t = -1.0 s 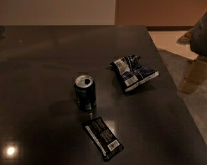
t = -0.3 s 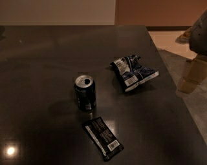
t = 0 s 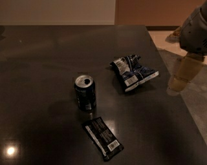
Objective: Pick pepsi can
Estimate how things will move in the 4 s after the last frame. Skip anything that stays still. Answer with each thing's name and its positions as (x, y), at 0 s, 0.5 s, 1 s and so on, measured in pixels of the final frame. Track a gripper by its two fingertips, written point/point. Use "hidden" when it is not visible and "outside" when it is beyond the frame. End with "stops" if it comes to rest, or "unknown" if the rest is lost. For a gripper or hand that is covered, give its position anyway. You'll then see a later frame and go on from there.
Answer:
robot gripper: (172, 93)/(167, 40) (149, 96)/(143, 45) (127, 101)/(120, 52) (111, 107)/(104, 59) (98, 111)/(92, 63) (90, 114)/(85, 66) (86, 111)/(82, 69) (84, 103)/(80, 72) (82, 96)/(79, 75)

